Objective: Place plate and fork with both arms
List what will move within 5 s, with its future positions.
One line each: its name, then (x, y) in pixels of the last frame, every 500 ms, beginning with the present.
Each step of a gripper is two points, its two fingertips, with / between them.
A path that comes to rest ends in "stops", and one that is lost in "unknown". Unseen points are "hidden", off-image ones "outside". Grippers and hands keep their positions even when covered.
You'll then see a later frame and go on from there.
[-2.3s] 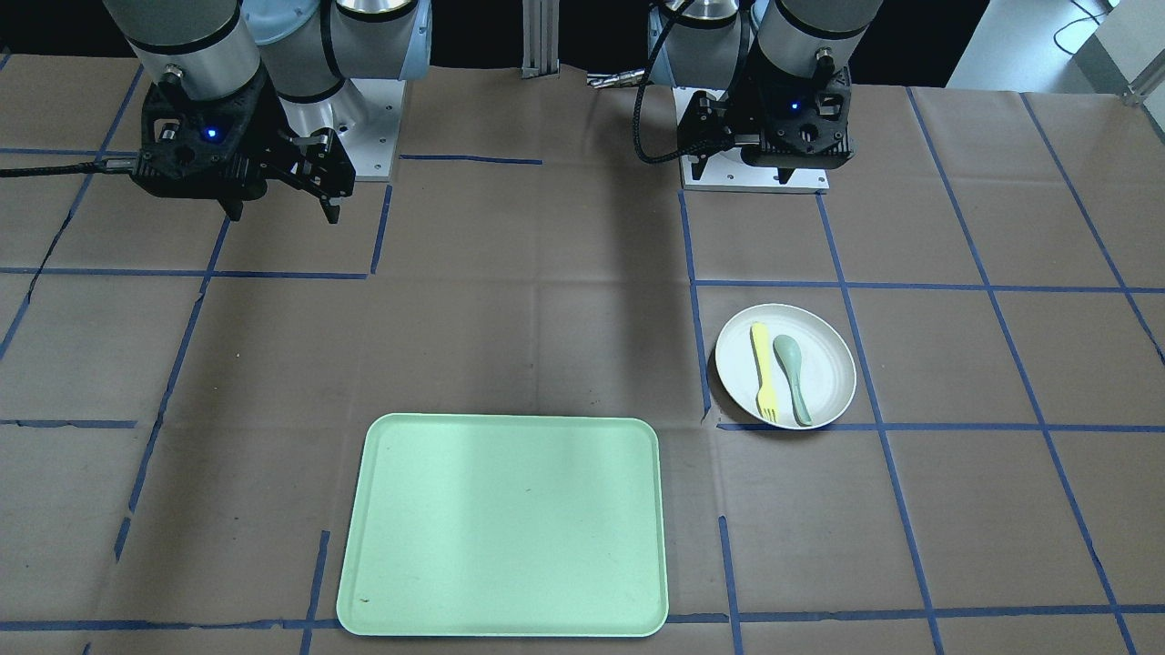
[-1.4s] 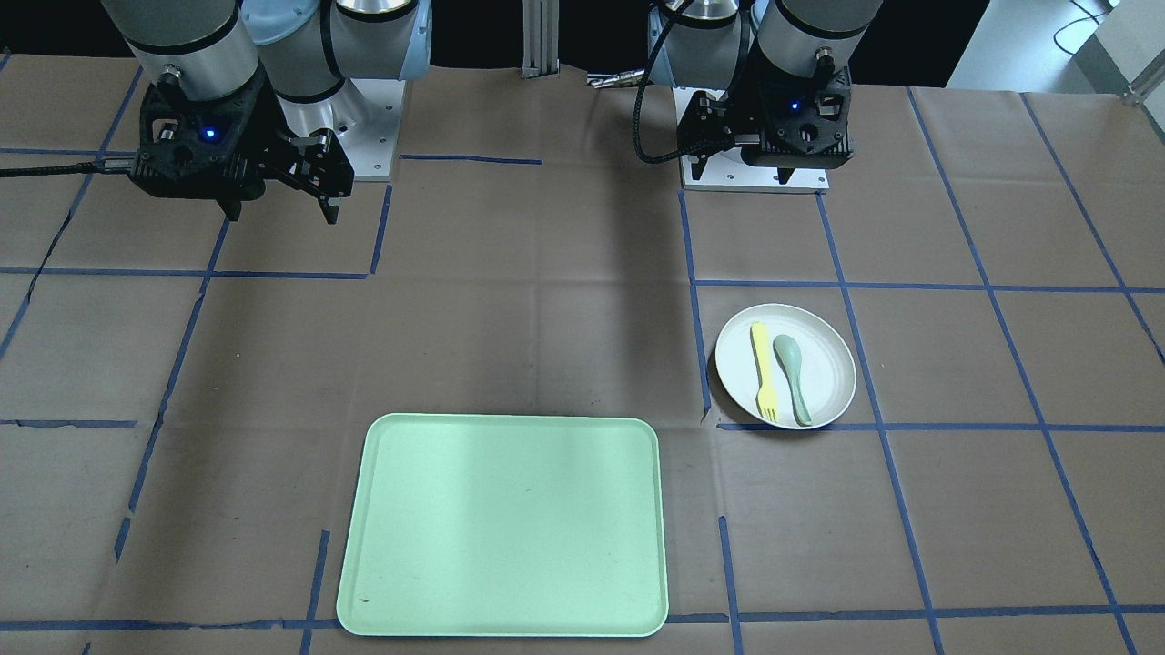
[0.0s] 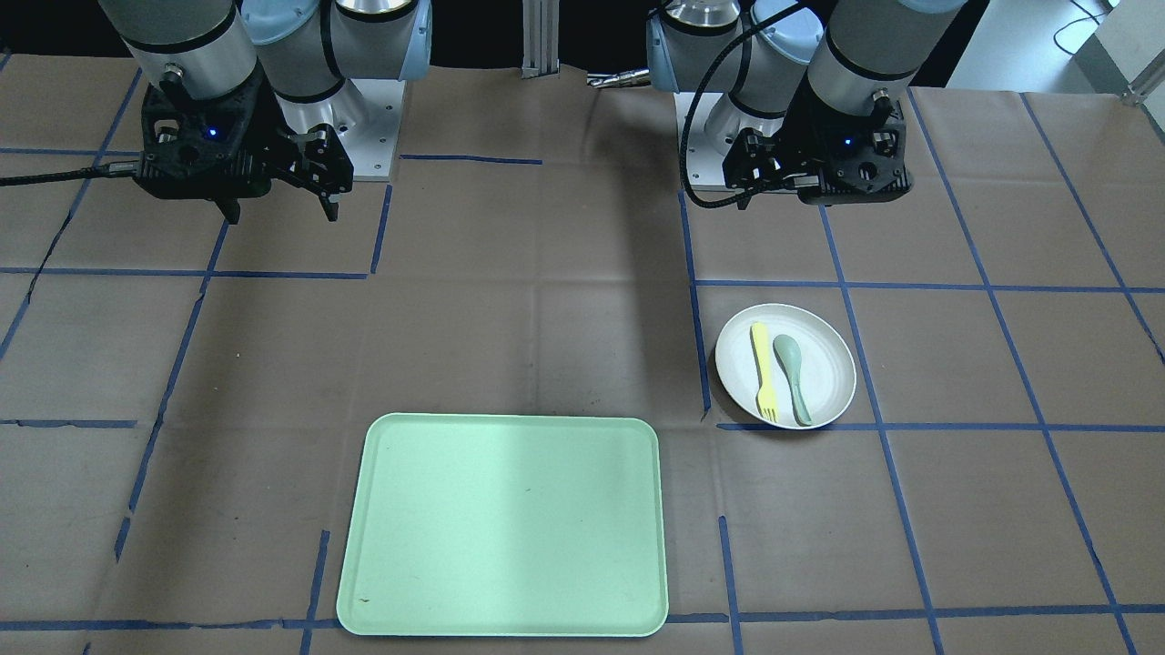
white round plate: (785, 366) (785, 366) (785, 366) (785, 366) (785, 366) (783, 366) (780, 366) (777, 366) (773, 367) (732, 394) (655, 444)
yellow plastic fork: (763, 371) (763, 371) (763, 371) (763, 371) (763, 371) (761, 371) (758, 371) (755, 371) (752, 374) (710, 403) (634, 453)
grey-green spoon: (792, 375) (792, 375) (792, 375) (792, 375) (792, 375) (790, 375) (786, 375) (782, 375) (780, 376) (740, 403) (667, 452)
robot's left gripper: (821, 201)/(743, 204) (847, 240)/(774, 237) (869, 300)/(803, 291) (881, 335)/(824, 320) (882, 368)/(832, 350) (876, 388)/(831, 371) (857, 383)/(821, 369) (838, 377)/(833, 375) (837, 375)/(836, 374) (819, 374)/(817, 373) (759, 410)/(757, 410)

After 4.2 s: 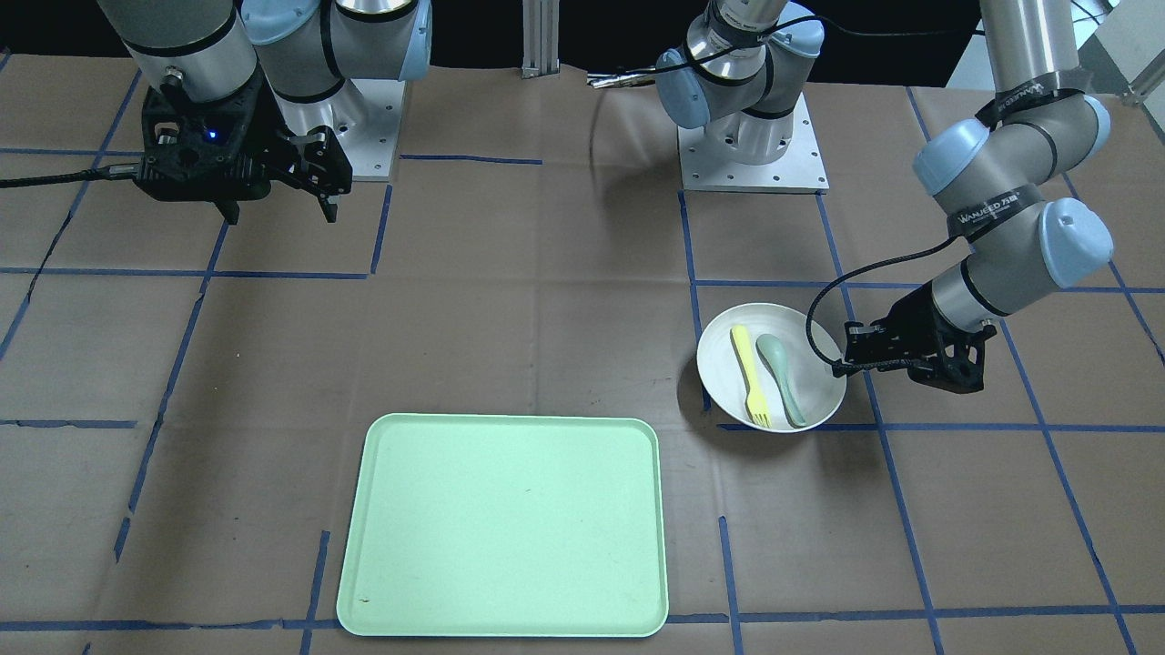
white round plate: (772, 368) (696, 418) (619, 468) (555, 520) (522, 550) (519, 549) (518, 543) (517, 537) stops
yellow plastic fork: (750, 377) (674, 427) (598, 477) (534, 529) (502, 559) (499, 558) (498, 551) (497, 545) stops
grey-green spoon: (779, 377) (706, 426) (633, 476) (569, 526) (537, 556) (533, 554) (532, 548) (532, 541) stops
robot's left gripper: (835, 372)/(833, 372) (795, 384)/(793, 384) (716, 448)/(713, 448) (621, 531)/(619, 531) (604, 553)/(602, 553) (598, 546)/(596, 546) (599, 528)/(594, 527) (635, 508)/(583, 500) (733, 372)/(657, 365) (805, 237)/(729, 238) (816, 192)/(738, 185)
robot's right gripper: (331, 218)/(241, 220) (331, 218)/(241, 220) (331, 218)/(241, 220) (331, 218)/(241, 220) (331, 218)/(241, 220) (330, 219)/(240, 220) (330, 219)/(240, 220) (330, 219)/(241, 220) (330, 218)/(240, 219) (330, 221)/(239, 222) (329, 256)/(237, 255)

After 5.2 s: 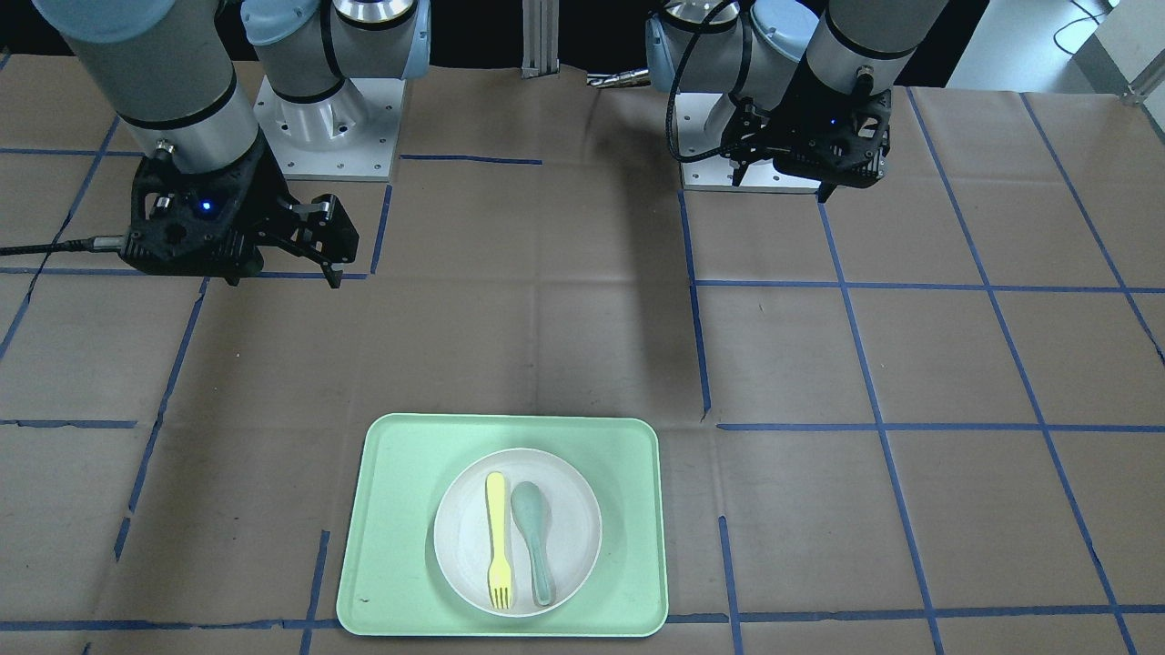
yellow plastic fork: (497, 540) (497, 540) (497, 540) (497, 540) (497, 540) (497, 540) (497, 540) (497, 540) (496, 539) (495, 535) (473, 531)
robot's right gripper: (337, 281)/(244, 279) (422, 367)/(329, 364) (506, 455)/(420, 451) (520, 503)/(442, 499) (516, 520)/(453, 517) (507, 526)/(466, 524) (504, 525)/(471, 524) (506, 526)/(473, 524) (502, 526)/(477, 525) (494, 527)/(487, 526) (495, 528)/(488, 527)

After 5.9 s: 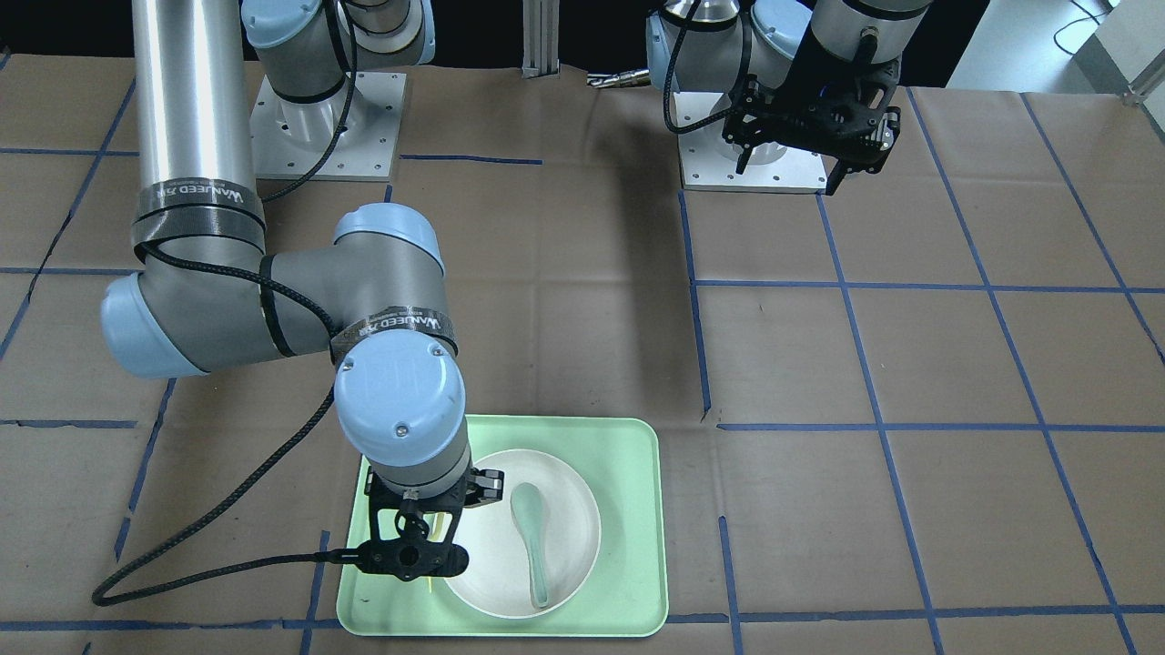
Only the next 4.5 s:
yellow plastic fork: (433, 524) (406, 527) (378, 531) stops
robot's right gripper: (449, 504)/(442, 503) (389, 503)/(382, 502) (389, 514)/(382, 513) (394, 516)/(379, 515) (405, 512)/(338, 509) (376, 449)/(291, 452) (339, 322)/(250, 324) (333, 243)/(245, 243) stops

